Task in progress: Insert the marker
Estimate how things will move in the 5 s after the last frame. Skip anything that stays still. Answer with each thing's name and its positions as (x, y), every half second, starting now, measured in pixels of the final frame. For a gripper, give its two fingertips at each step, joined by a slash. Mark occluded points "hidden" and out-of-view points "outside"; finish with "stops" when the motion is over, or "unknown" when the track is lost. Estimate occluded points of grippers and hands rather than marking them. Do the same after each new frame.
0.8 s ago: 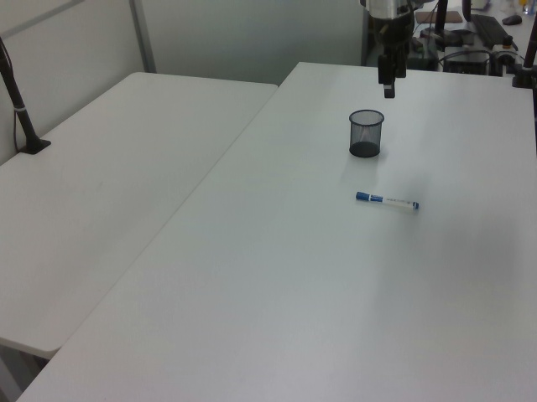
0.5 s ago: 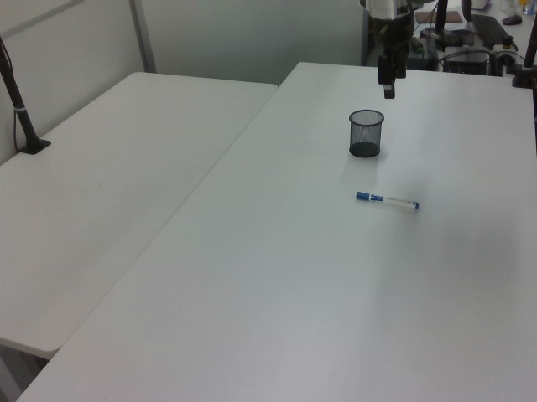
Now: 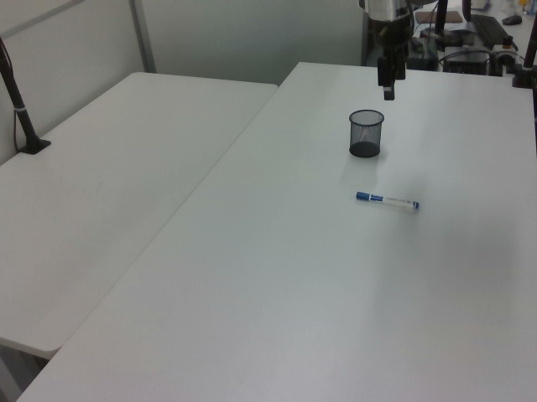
blue and white marker: (388, 200) (388, 200) (388, 200) (388, 200) (388, 200) (388, 200) (387, 202) (385, 198) (372, 130) (359, 84) (355, 86)
gripper: (400, 81)/(389, 99) (397, 88)/(388, 107) (382, 132)/(376, 153) (381, 156)/(376, 176) (371, 178)/(367, 194) (367, 187)/(364, 199) (365, 197)/(363, 204) (362, 194)/(361, 198) (348, 123)/(347, 126) (340, 63)/(336, 65) (342, 65)/(338, 67)

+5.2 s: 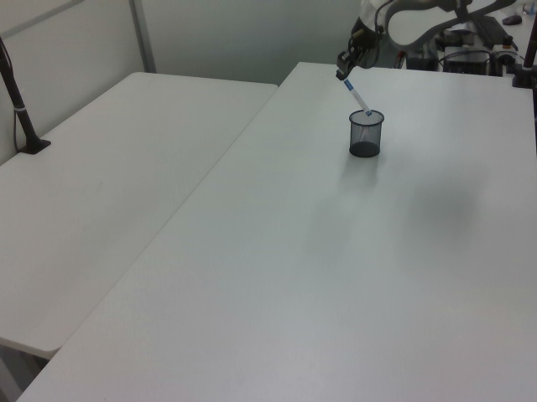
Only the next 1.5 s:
blue and white marker: (355, 94) (356, 103) (363, 126) (363, 126)
gripper: (343, 77)/(339, 79) (344, 86)/(340, 88) (358, 86)/(342, 96) (377, 79)/(359, 91)

